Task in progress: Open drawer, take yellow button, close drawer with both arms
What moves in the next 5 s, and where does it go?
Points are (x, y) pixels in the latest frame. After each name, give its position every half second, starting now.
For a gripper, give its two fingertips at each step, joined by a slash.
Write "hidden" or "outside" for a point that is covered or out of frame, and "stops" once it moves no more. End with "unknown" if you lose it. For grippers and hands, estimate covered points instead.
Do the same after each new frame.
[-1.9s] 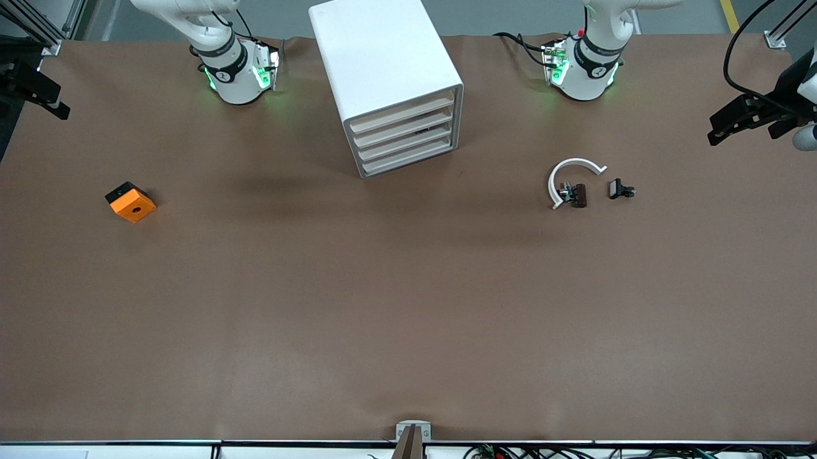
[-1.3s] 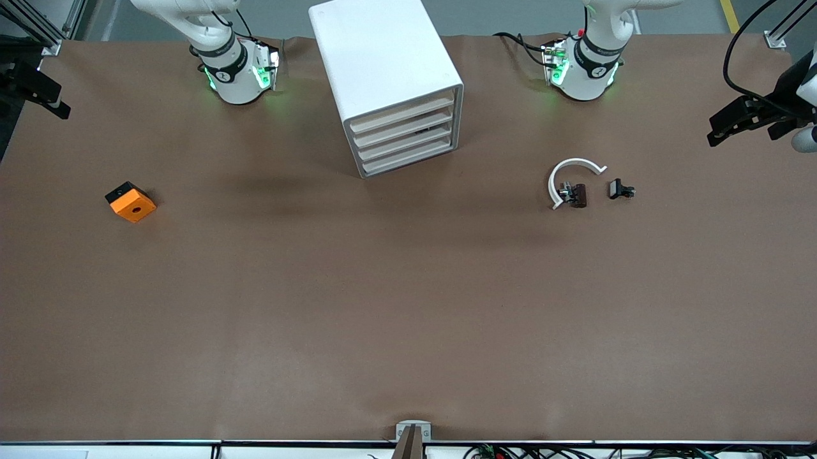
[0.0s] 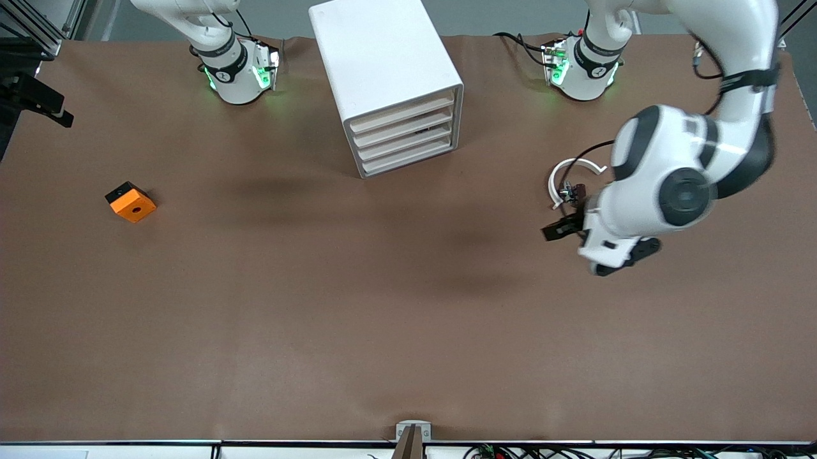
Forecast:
robot's left gripper: (549, 230)/(586, 213) (461, 218)/(489, 192) (430, 204)/(444, 171) (414, 194)/(414, 158) (416, 174)/(411, 139) (410, 154)/(407, 120) (410, 145)/(407, 114) (411, 136)/(409, 111) (406, 131)/(404, 111) (404, 128)/(401, 111) (401, 116)/(400, 111)
robot's right gripper: (15, 121)/(71, 123) (43, 145)/(94, 147) (57, 167)/(105, 169) stops

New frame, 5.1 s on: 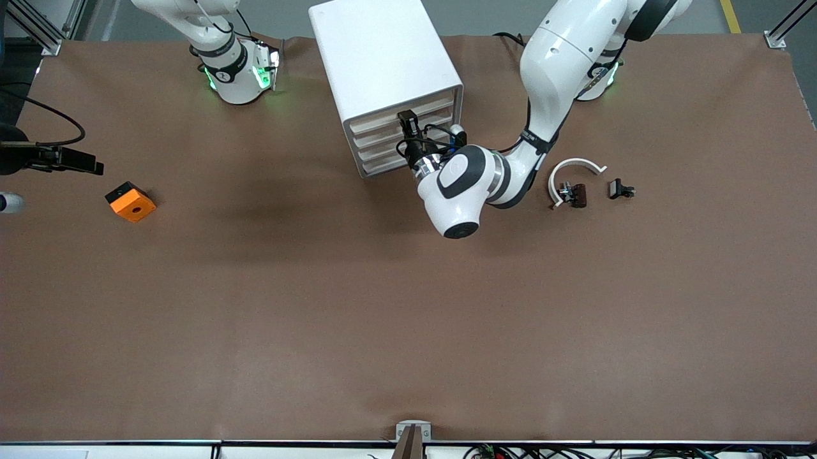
white drawer: (387, 66) (392, 80) (396, 94) (399, 104) (402, 110) stops
robot's left gripper: (401, 116)/(400, 111) (404, 122)/(404, 118) (411, 137)/(411, 133) (416, 147)/(415, 143) (421, 163)/(419, 154) (433, 195)/(427, 164) (468, 235)/(469, 196) (528, 257)/(538, 216) (584, 264)/(608, 229) (624, 248)/(663, 223) (614, 226)/(658, 210)
robot's right gripper: (54, 167)/(101, 169) (51, 166)/(97, 170) (58, 167)/(102, 173) (111, 157)/(151, 178) (182, 140)/(219, 169) (238, 121)/(270, 155) (327, 99)/(349, 136) (387, 104)/(401, 141) (416, 112)/(431, 147) (424, 107)/(442, 140) (422, 114)/(441, 145)

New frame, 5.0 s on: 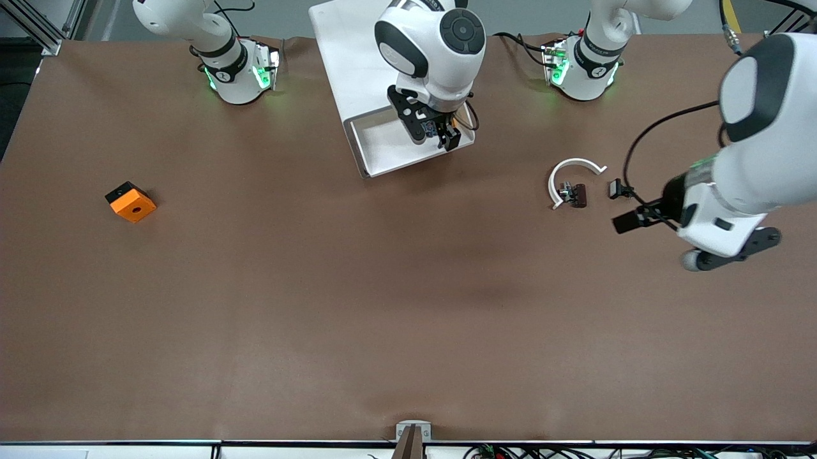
white drawer: (403, 113) (403, 113) (403, 113) (403, 113) (403, 113) (403, 113) (403, 113) (403, 112) (399, 101) (393, 83) (392, 79)
yellow button with black body: (439, 125) (439, 125) (439, 125) (441, 127) (427, 130) (371, 159) (291, 199) (220, 233) (180, 231) (171, 231) (169, 234)
robot's left gripper: (615, 226)/(659, 210) (565, 220)/(609, 210) (515, 211)/(557, 202) (482, 211)/(520, 199) (467, 218)/(503, 208) (455, 210)/(491, 200) (428, 190)/(463, 179) (415, 176)/(449, 165) (400, 159)/(434, 149) (389, 141)/(423, 132) (387, 137)/(420, 127)
robot's right gripper: (422, 114)/(441, 145) (428, 123)/(441, 143) (433, 130)/(442, 144) (435, 129)/(446, 141) (411, 130)/(425, 139) (355, 161)/(373, 167) (277, 207)/(296, 211) (209, 243)/(228, 245) (171, 238)/(188, 240) (163, 237)/(178, 239) (151, 239)/(166, 241)

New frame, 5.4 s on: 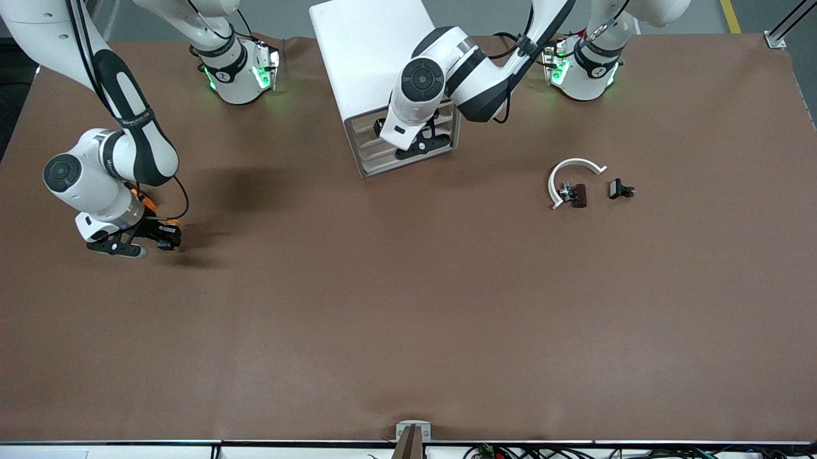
yellow button with black body: (167, 236) (167, 244) (166, 252) (166, 260) stops
robot's left gripper: (387, 131)/(420, 121) (387, 135)/(419, 123) (413, 181)/(445, 164) (472, 231)/(502, 209) (563, 255)/(594, 232) (646, 241)/(688, 224) (688, 213)/(737, 199) (695, 176)/(748, 164) (696, 153)/(750, 142) (694, 151)/(748, 140) (689, 146)/(743, 137)
robot's right gripper: (161, 240)/(174, 242) (161, 243)/(174, 245) (156, 261)/(170, 264) (157, 267)/(171, 270) (149, 264)/(177, 270) (134, 260)/(166, 266) (108, 238)/(144, 245) (86, 205)/(130, 208) (73, 190)/(120, 193) (65, 189)/(112, 192) (49, 186)/(99, 189)

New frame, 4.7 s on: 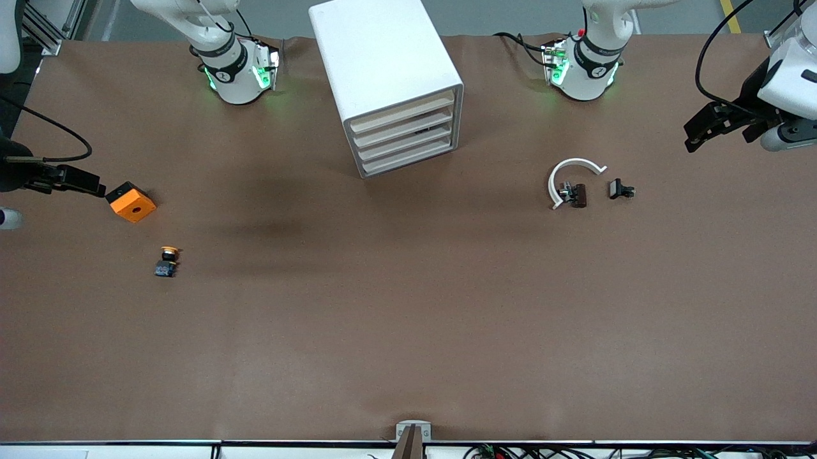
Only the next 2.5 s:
robot's left gripper: (690, 148)/(744, 138) (685, 146)/(739, 138) (679, 143)/(732, 136) (680, 146)/(734, 139) (677, 160)/(730, 153) (681, 154)/(735, 148)
robot's right gripper: (53, 189)/(102, 192) (49, 182)/(99, 185) (32, 160)/(84, 163) (24, 138)/(79, 141) (33, 124)/(85, 126) (26, 120)/(80, 122)

